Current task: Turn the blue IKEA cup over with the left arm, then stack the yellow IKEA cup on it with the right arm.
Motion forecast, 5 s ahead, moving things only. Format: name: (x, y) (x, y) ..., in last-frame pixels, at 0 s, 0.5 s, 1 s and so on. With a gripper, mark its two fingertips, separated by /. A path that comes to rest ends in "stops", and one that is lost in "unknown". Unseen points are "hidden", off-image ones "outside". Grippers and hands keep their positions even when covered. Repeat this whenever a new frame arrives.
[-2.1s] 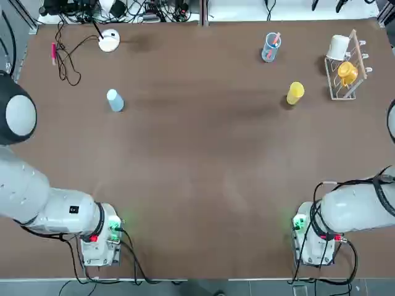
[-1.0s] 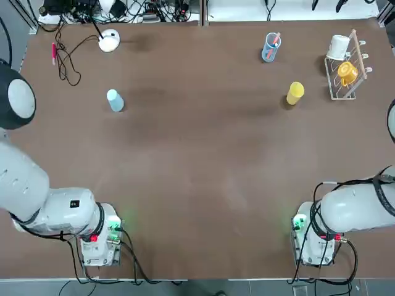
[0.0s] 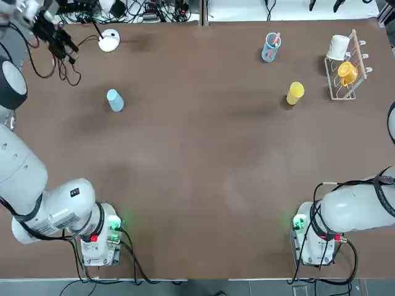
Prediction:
light blue plastic cup: (115, 101) (115, 101) (115, 101) (115, 101) (115, 101) (115, 101) (115, 100) (116, 99) (116, 89) (110, 64) (124, 48)
left gripper: (73, 63)/(78, 50) (88, 90)/(92, 74) (101, 105)/(104, 87) (109, 106)/(112, 87) (114, 110)/(117, 92) (117, 109)/(121, 92) (118, 109)/(121, 93) (118, 108)/(122, 93) (117, 99)/(121, 84) (110, 75)/(116, 62) (121, 59)/(128, 48)
right gripper: (310, 10)/(335, 12) (313, 17)/(337, 18) (316, 34)/(338, 34) (310, 54)/(329, 53) (303, 75)/(316, 73) (300, 87)/(307, 84) (297, 90)/(305, 87) (296, 91)/(303, 89) (295, 93)/(301, 93) (298, 92)/(301, 93) (297, 87)/(300, 89)

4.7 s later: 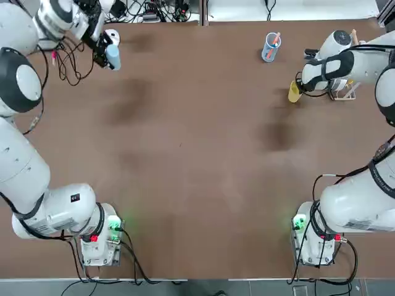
light blue plastic cup: (113, 57) (131, 41) (151, 56) (167, 68) hidden (194, 97) (196, 101) (197, 104) (199, 108) (201, 109) (204, 109)
yellow plastic cup: (295, 91) (293, 86) (289, 83) (285, 78) (285, 75) (286, 74) stops
left gripper: (112, 68)/(118, 55) (127, 52)/(135, 43) (149, 67)/(152, 54) (171, 83)/(172, 66) (183, 94)/(193, 82) (183, 93)/(200, 91) (185, 98)/(202, 95) (187, 101)/(205, 98) (188, 103)/(206, 98) (190, 104)/(208, 98) (192, 107)/(210, 99)
right gripper: (298, 91)/(301, 92) (296, 85)/(299, 86) (293, 81)/(296, 82) (290, 76)/(293, 78) (290, 73)/(293, 75) (291, 72)/(294, 73) stops

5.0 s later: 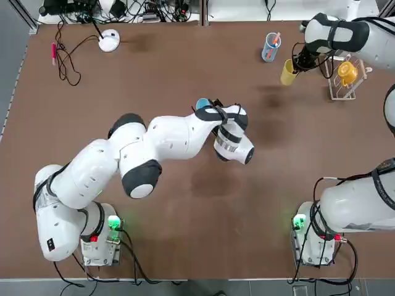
yellow plastic cup: (288, 72) (283, 64) (269, 58) (247, 58) (223, 67) (209, 83) (206, 89) (204, 95) (205, 99) stops
left gripper: (192, 107)/(210, 99) (191, 100)/(209, 92) (185, 96)/(202, 87) (143, 73)/(161, 64) (120, 46)/(136, 40) (117, 48)/(121, 42) (81, 26)/(101, 25) (70, 18)/(90, 18) (63, 16)/(83, 16) stops
right gripper: (293, 70)/(296, 72) (288, 62)/(291, 63) (273, 56)/(276, 57) (251, 55)/(254, 56) (226, 62)/(229, 64) (210, 80)/(213, 81) (209, 86)/(212, 88) (206, 91)/(209, 92) (207, 95)/(210, 96) stops

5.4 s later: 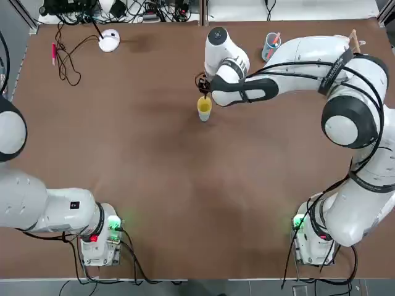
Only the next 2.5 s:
right gripper: (205, 99)/(214, 99) (218, 73)/(234, 79) (246, 57)/(263, 59) (290, 41)/(309, 40) (314, 27)/(335, 26) (328, 15)/(352, 15)

